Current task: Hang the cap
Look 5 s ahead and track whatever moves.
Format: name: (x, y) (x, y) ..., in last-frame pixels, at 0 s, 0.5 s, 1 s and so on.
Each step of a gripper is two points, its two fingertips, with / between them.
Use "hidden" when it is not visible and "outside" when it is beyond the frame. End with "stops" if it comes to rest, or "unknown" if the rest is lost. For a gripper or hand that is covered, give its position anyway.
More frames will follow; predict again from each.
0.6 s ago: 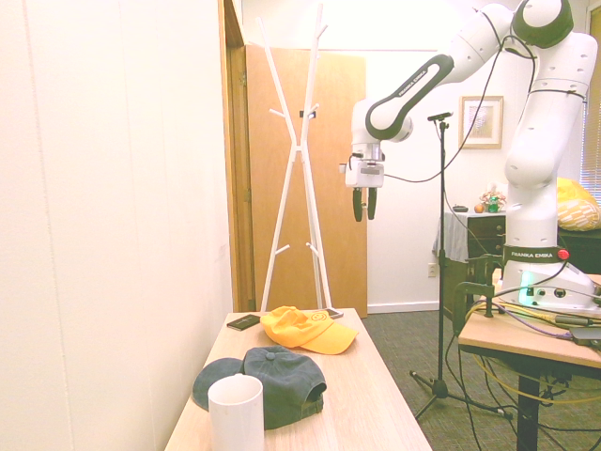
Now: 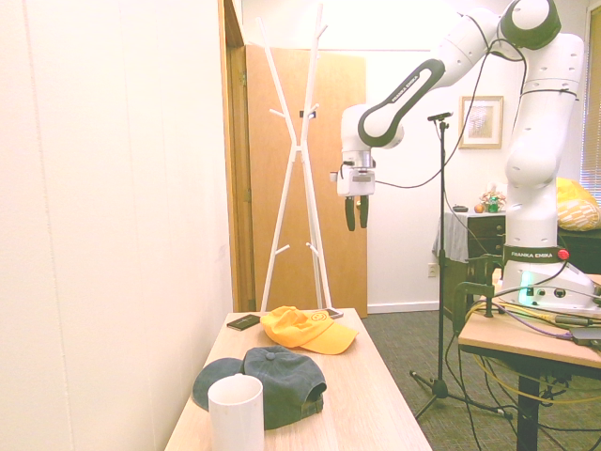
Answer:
yellow baseball cap: (308, 330) (308, 330) (308, 330) (308, 330) (308, 330) (308, 330) (308, 330) (306, 304) (303, 278) (305, 248) (321, 199)
robot gripper: (351, 231)/(364, 228) (333, 256)/(347, 251) (316, 281)/(329, 275) (298, 306)/(312, 298) (296, 309)/(307, 302) (295, 312)/(303, 307) (294, 315)/(299, 311) (297, 284)/(302, 280) (301, 253)/(305, 250) (306, 219)/(311, 216) (322, 171)/(326, 169)

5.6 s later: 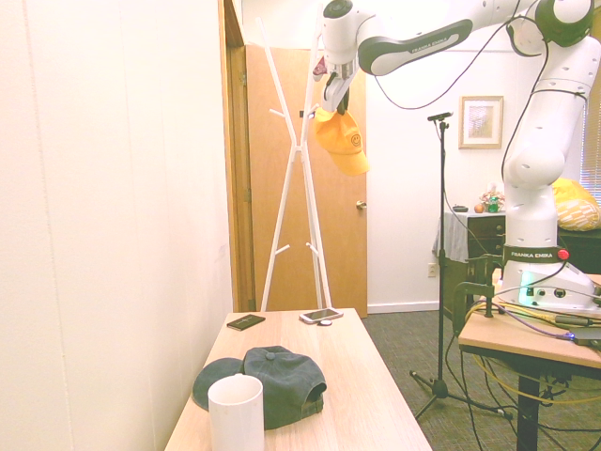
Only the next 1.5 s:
yellow baseball cap: (341, 140) (334, 117) (322, 120) (314, 137)
robot gripper: (341, 115)/(345, 112) (335, 91)/(339, 88) (323, 95)/(327, 92) (316, 112)/(320, 110)

